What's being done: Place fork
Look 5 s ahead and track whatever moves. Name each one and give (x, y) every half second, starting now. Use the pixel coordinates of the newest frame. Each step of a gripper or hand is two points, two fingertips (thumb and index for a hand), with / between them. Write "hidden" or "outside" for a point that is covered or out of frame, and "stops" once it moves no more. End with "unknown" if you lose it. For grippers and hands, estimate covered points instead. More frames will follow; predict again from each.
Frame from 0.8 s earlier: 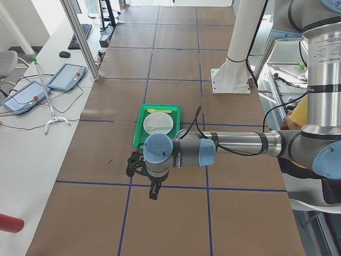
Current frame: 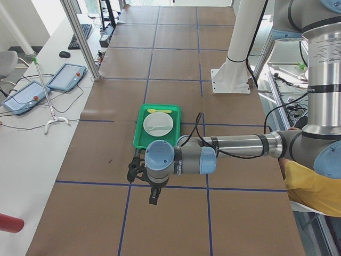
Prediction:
pale green fork: (159, 128) (159, 128) (159, 128) (159, 128) (159, 128) (159, 128) (159, 128) (160, 129) (162, 129) (161, 135) (159, 140)
black robot gripper: (153, 204)/(154, 202) (150, 170)/(150, 167) (151, 142)/(151, 140) (152, 134)/(152, 132) (153, 133)/(153, 131) (155, 132)/(155, 130) (157, 132)/(157, 130) (159, 132)/(159, 130) (161, 133)/(161, 131) (159, 138)/(159, 136) (155, 144)/(156, 142)
human hand on the left: outside outside outside outside outside (288, 116)/(295, 111) (296, 115)/(304, 109) (299, 116)/(307, 109) (303, 118)/(311, 110) (296, 127)/(303, 122) (288, 135)/(294, 134)
human hand on the right: outside outside outside outside outside (309, 114)/(303, 112) (316, 114)/(312, 109) (321, 120)/(317, 115) (326, 126)/(322, 121) (313, 133)/(308, 129) (297, 138)/(294, 137)

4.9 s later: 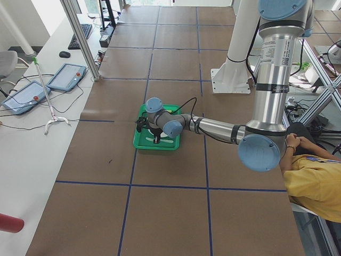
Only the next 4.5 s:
black robot gripper: (157, 143)/(157, 141) (146, 149)/(147, 147) (136, 155)/(137, 153) (128, 168)/(130, 165) (124, 189)/(126, 186) (128, 194)/(130, 192) (135, 195)/(136, 193) (138, 195)/(139, 193) (142, 195)/(142, 193) (144, 195)/(145, 193)

